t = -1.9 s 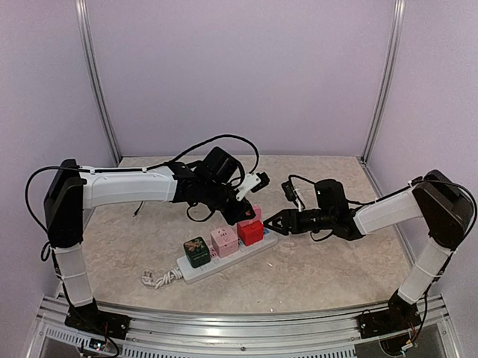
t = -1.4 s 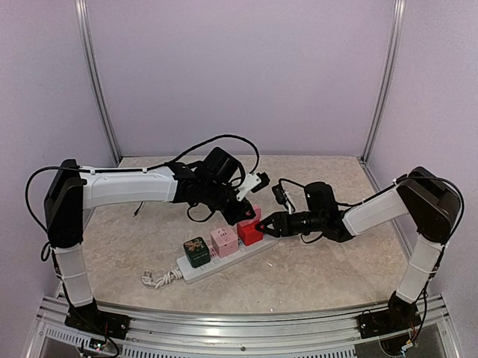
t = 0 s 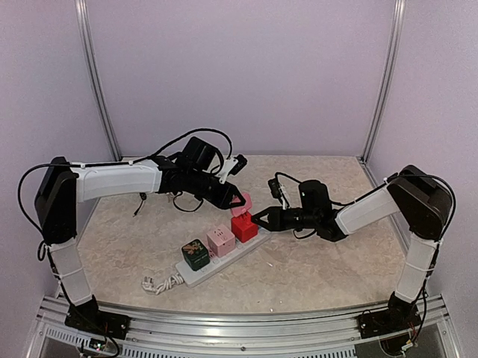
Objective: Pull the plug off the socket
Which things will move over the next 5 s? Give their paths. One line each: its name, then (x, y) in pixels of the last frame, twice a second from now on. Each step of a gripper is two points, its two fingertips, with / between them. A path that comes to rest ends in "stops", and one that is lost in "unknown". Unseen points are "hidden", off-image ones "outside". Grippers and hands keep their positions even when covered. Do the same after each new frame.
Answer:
flat pink plug adapter: (240, 204) (238, 194) (236, 184) (234, 177) (238, 185) (242, 192) (244, 196) (245, 197) (245, 197) (245, 198) (242, 189)
robot's left gripper: (241, 201)/(245, 203) (237, 186)/(241, 188) (222, 173)/(225, 174) (232, 168)/(236, 170) (240, 173)/(242, 175) (244, 185)/(245, 188) (247, 192)/(248, 195) (236, 179)/(238, 184) (235, 184)/(237, 189) (238, 191)/(239, 194) (227, 177)/(230, 179)
robot's right gripper: (252, 220)/(255, 220) (251, 221)/(257, 220) (253, 201)/(265, 198) (254, 193)/(259, 191) (258, 186)/(262, 179) (260, 192)/(261, 184) (257, 193)/(257, 191) (257, 194)/(257, 192) (257, 194)/(257, 192) (258, 195)/(257, 192) (263, 182)/(268, 175)

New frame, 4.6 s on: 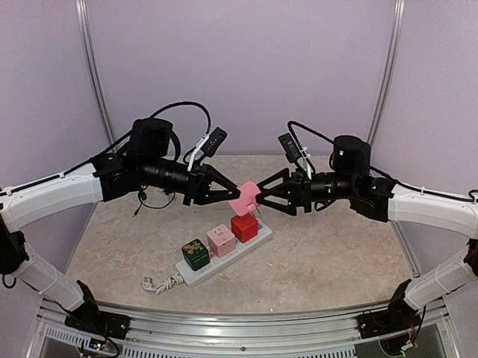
flat pink plug adapter: (245, 198) (240, 186) (236, 173) (239, 178) (245, 183) (248, 179) stops
robot's left gripper: (238, 191)/(239, 193) (223, 170)/(226, 172) (224, 169)/(228, 170) (230, 174)/(233, 176) (237, 178)/(240, 180) (237, 174)/(239, 175) stops
robot's right gripper: (258, 198)/(258, 187) (262, 184)/(267, 181) (255, 181)/(259, 184) (247, 185)/(250, 188) (246, 186)/(247, 189) (247, 182)/(246, 184) (250, 183)/(247, 182) (250, 181)/(247, 181) (250, 180)/(247, 181) stops

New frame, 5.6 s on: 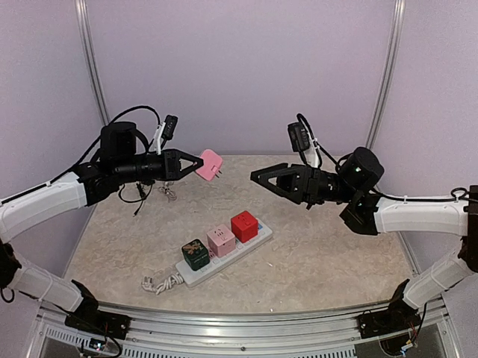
flat pink plug adapter: (209, 165) (217, 172) (229, 179) (236, 181) (235, 180) (237, 177) (245, 182) (249, 183) (251, 189) (217, 172) (190, 162)
robot's left gripper: (199, 162)/(201, 162) (190, 167)/(194, 166) (221, 175)/(223, 176) (227, 177)/(230, 178) (226, 176)/(229, 177) (226, 172)/(228, 173) (236, 181)/(238, 182) (239, 176)/(239, 177) (244, 183)/(245, 183) (220, 177)/(222, 177) (178, 148)/(183, 148)
robot's right gripper: (261, 178)/(252, 176) (254, 191)/(256, 187) (247, 191)/(247, 190) (247, 189)/(247, 188) (247, 189)/(247, 188) (247, 189)/(247, 188) (247, 190)/(247, 190) (251, 188)/(248, 186) (250, 191)/(246, 188) (271, 166)/(274, 166) (274, 192)/(282, 190)

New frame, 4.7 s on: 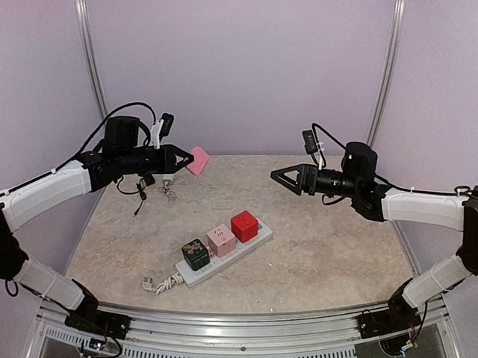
flat pink plug adapter: (197, 161) (185, 162) (186, 181) stops
dark green cube adapter: (195, 254) (195, 254) (195, 254) (195, 254) (195, 254) (195, 254) (195, 255) (198, 255) (214, 255) (225, 252) (227, 251)
light pink cube adapter: (221, 240) (221, 240) (221, 240) (221, 240) (221, 240) (221, 240) (221, 240) (224, 240) (240, 239) (250, 237) (252, 237)
red cube adapter: (244, 227) (244, 227) (244, 227) (244, 227) (244, 227) (244, 227) (244, 227) (247, 226) (262, 225) (271, 223) (273, 223)
white power strip: (223, 254) (223, 254) (223, 254) (223, 254) (223, 254) (223, 254) (223, 254) (225, 254) (240, 254) (249, 252) (251, 252)
robot's left gripper: (190, 159)/(193, 159) (183, 156)/(187, 157) (181, 174)/(184, 176) (181, 177)/(194, 183) (190, 160)/(212, 165) (202, 206)/(223, 221) (185, 239)/(208, 256) (191, 249)/(206, 262) (212, 247)/(225, 260) (220, 245)/(234, 257) (221, 244)/(235, 257)
robot's right gripper: (272, 175)/(279, 173) (274, 194)/(282, 191) (274, 199)/(282, 197) (274, 200)/(282, 197) (276, 199)/(286, 196) (274, 204)/(287, 199) (273, 206)/(286, 201) (273, 206)/(286, 201) (271, 201)/(280, 200) (264, 219)/(268, 218) (255, 230)/(257, 229)

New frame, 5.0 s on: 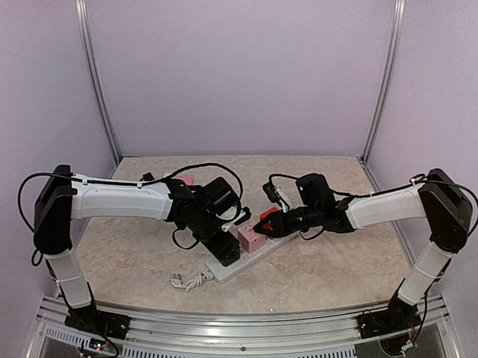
dark green cube adapter: (227, 251) (227, 251) (228, 251) (228, 249) (226, 235) (205, 216) (194, 218) (182, 218) (169, 213) (164, 211) (163, 210)
robot's left gripper: (221, 244)/(235, 257) (221, 244)/(235, 256) (221, 242)/(235, 254) (223, 241)/(237, 254) (217, 226)/(233, 236) (187, 212)/(203, 215) (187, 214)/(203, 216) (172, 220)/(186, 217) (156, 212)/(168, 205) (159, 214)/(169, 206) (155, 212)/(167, 202)
robot's right gripper: (254, 229)/(257, 229) (251, 227)/(254, 226) (251, 226)/(253, 226) (251, 227)/(253, 226) (251, 227)/(253, 226) (247, 224)/(255, 222) (242, 206)/(254, 201) (252, 204)/(264, 199) (255, 211)/(266, 206) (257, 211)/(268, 207) (265, 214)/(277, 210)

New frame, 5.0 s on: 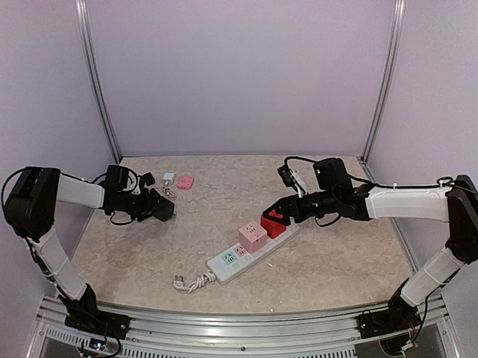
dark green cube adapter: (163, 210) (162, 210) (168, 209) (177, 210) (186, 211) stops
robot's left gripper: (156, 212)/(167, 203) (151, 214)/(165, 203) (154, 214)/(166, 206) (181, 215)/(191, 209) (163, 212)/(183, 203) (192, 200)/(215, 206) (232, 210)/(252, 230) (243, 217)/(260, 237) (247, 225)/(260, 240) (246, 224)/(258, 239) (243, 224)/(255, 238)
robot's right gripper: (264, 214)/(276, 210) (266, 213)/(278, 209) (266, 212)/(277, 209) (266, 212)/(277, 209) (267, 210)/(278, 207) (278, 208)/(291, 205) (278, 217)/(290, 216) (272, 220)/(284, 219) (270, 219)/(280, 219) (268, 220)/(278, 219) (267, 220)/(276, 219)

